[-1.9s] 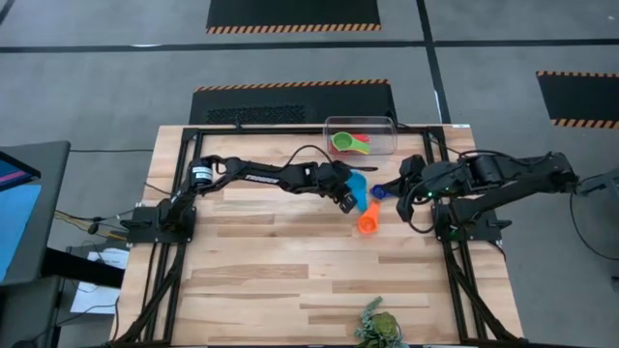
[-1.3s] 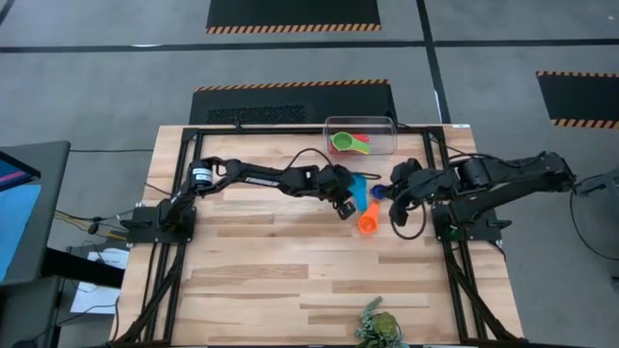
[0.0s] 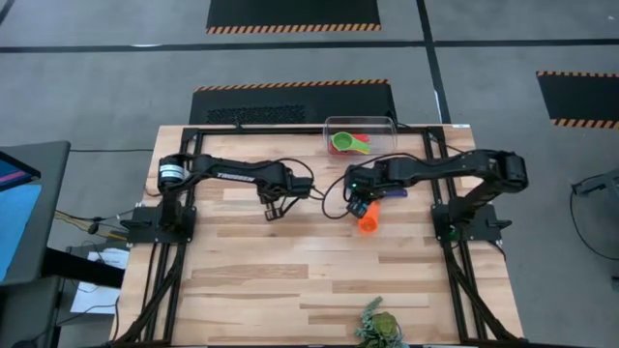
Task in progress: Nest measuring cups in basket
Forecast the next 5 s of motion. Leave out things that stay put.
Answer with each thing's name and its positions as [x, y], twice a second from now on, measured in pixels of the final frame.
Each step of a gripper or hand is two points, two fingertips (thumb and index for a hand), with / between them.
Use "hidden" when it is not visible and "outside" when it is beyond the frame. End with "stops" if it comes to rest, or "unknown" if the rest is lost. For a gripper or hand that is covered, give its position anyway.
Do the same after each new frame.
light blue measuring cup: [358, 189] [358, 189] [358, 189] [358, 189] [357, 189] [353, 189] [345, 185] hidden hidden hidden [352, 136]
robot's left gripper: [266, 193]/[266, 193] [253, 188]/[253, 188] [261, 190]/[261, 190] stops
robot's right gripper: [358, 197]/[358, 195] [359, 193]/[360, 192] [358, 196]/[360, 193] [346, 195]/[353, 186] [346, 196]/[353, 188] [342, 195]/[342, 194] [322, 183]/[322, 181] [340, 147]/[340, 146] [344, 139]/[344, 138] [342, 145]/[342, 144] [343, 145]/[342, 143]

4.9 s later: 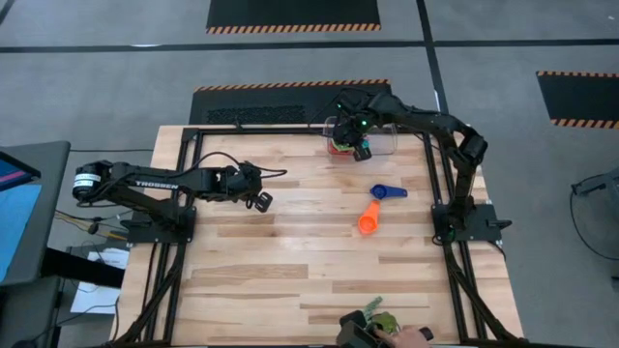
human hand: [389, 344]/[375, 330] [389, 343]/[375, 326] [389, 342]/[375, 323] [392, 339]/[381, 317] [394, 341]/[385, 318] [402, 345]/[404, 326] outside outside outside outside outside
robot's right gripper: [342, 145]/[342, 144] [343, 142]/[342, 139] [344, 143]/[343, 139] [349, 139]/[347, 131] [350, 140]/[348, 132] [359, 136]/[359, 130] [368, 121]/[370, 114] [385, 132]/[387, 125] [382, 190]/[384, 184] [366, 213]/[365, 206] [362, 218]/[361, 211]

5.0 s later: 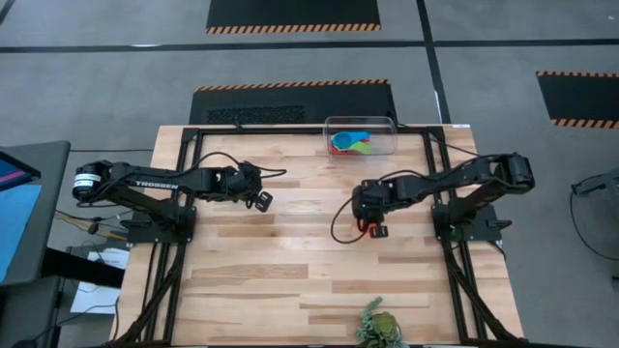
orange measuring cup: [368, 218] [368, 218] [362, 211] [346, 178] [349, 161] [352, 143] [352, 136] stops
robot's right gripper: [362, 218]/[361, 211] [362, 220]/[360, 213] [354, 218]/[354, 217] [338, 163]/[338, 162] [351, 138]/[351, 138] [345, 132]/[345, 132] [344, 130]/[344, 130] [341, 132]/[341, 128] [342, 126]/[342, 121] [360, 144]/[363, 140] [378, 165]/[380, 161]

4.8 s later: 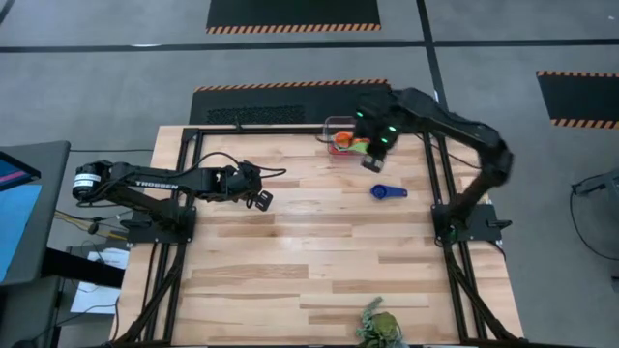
dark blue measuring cup: [388, 191] [388, 191] [388, 191] [388, 191] [388, 191] [388, 191] [388, 191] [386, 192] [369, 163] [348, 127] [352, 136]
robot's right gripper: [372, 156]/[373, 152] [378, 178]/[381, 174] [376, 186]/[379, 182] [378, 189]/[381, 185] [380, 187]/[382, 183] [379, 188]/[381, 184] [378, 192]/[381, 183] [378, 198]/[380, 188] [359, 186]/[359, 186] [339, 121]/[339, 120] [345, 131]/[345, 131]

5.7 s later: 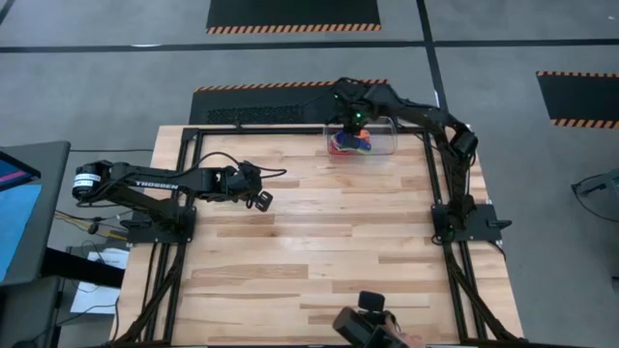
robot's left gripper: [262, 187]/[262, 187] [263, 190]/[263, 190] [263, 189]/[263, 189] [310, 173]/[310, 173] [346, 148]/[346, 148] [356, 150]/[356, 150] [353, 140]/[353, 140] [332, 153]/[332, 153] [298, 154]/[298, 154] [276, 154]/[276, 154] [237, 163]/[237, 163]
robot's right gripper: [346, 131]/[347, 126] [350, 144]/[351, 139] [372, 151]/[374, 146] [378, 143]/[381, 139] [385, 151]/[388, 145] [395, 172]/[398, 166] [389, 183]/[393, 176] [394, 145]/[399, 140] [371, 125]/[373, 119] [369, 130]/[370, 126] [361, 136]/[361, 134]

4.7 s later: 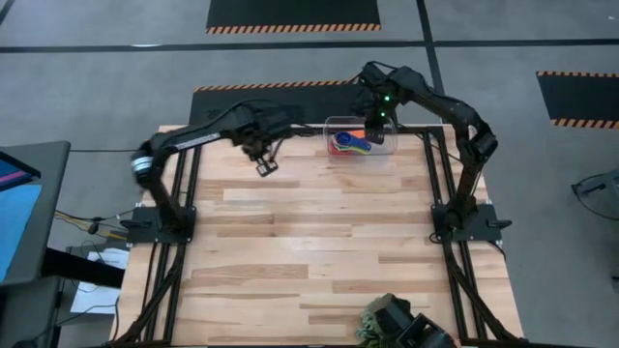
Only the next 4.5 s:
robot's left gripper: [257, 151]/[257, 151] [227, 176]/[227, 176] [228, 182]/[228, 182] stops
robot's right gripper: [365, 134]/[365, 131] [364, 127]/[364, 127] [366, 149]/[365, 149] [361, 160]/[361, 160] [358, 158]/[358, 158] [357, 156]/[357, 156] [360, 150]/[360, 150] [359, 149]/[359, 149] [354, 144]/[354, 144] [354, 143]/[354, 143]

